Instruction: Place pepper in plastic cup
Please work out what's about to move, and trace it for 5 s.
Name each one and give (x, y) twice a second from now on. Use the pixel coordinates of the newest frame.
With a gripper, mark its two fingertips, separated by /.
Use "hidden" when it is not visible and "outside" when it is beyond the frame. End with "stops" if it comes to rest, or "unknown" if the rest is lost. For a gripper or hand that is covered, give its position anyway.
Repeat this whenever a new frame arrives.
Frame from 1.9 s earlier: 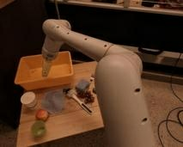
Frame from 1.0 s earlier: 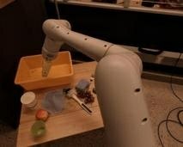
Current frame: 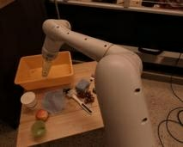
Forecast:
robot's right gripper: (44, 75)/(44, 59) (44, 75)/(44, 60) (54, 72)/(54, 55) (74, 69)/(73, 52) (93, 72)/(95, 55) (108, 76)/(111, 58) (103, 75)/(108, 57) (101, 74)/(106, 57) (100, 80)/(105, 63) (99, 87)/(103, 71) (98, 90)/(102, 76)

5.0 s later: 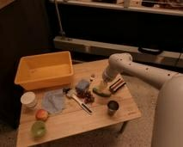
green pepper: (101, 93) (101, 93) (101, 93) (101, 93) (102, 93) (101, 92) (99, 88) (93, 75) (77, 69) (60, 73) (45, 88)
robot's right gripper: (98, 90)/(102, 76) (98, 93)/(101, 79) (97, 95)/(100, 82) (96, 97)/(99, 84) (96, 96)/(98, 88) (96, 96)/(98, 89) (96, 91)/(97, 85) (92, 79)/(93, 71) (74, 68)/(74, 59) (61, 77)/(61, 67) (45, 94)/(44, 83)

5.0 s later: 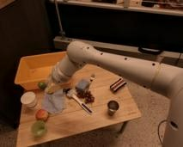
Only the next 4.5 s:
green pepper: (45, 88) (29, 110) (20, 123) (21, 126) (25, 127) (28, 127) (30, 128) (31, 128) (34, 129) (35, 130)
robot's right gripper: (45, 94)/(44, 83) (29, 117)/(26, 104) (21, 132)/(16, 121) (20, 128)/(18, 124) (21, 128)/(19, 123) (28, 130)/(26, 125) (28, 128)/(27, 124) (32, 132)/(28, 124) (32, 135)/(25, 117) (33, 135)/(25, 118)

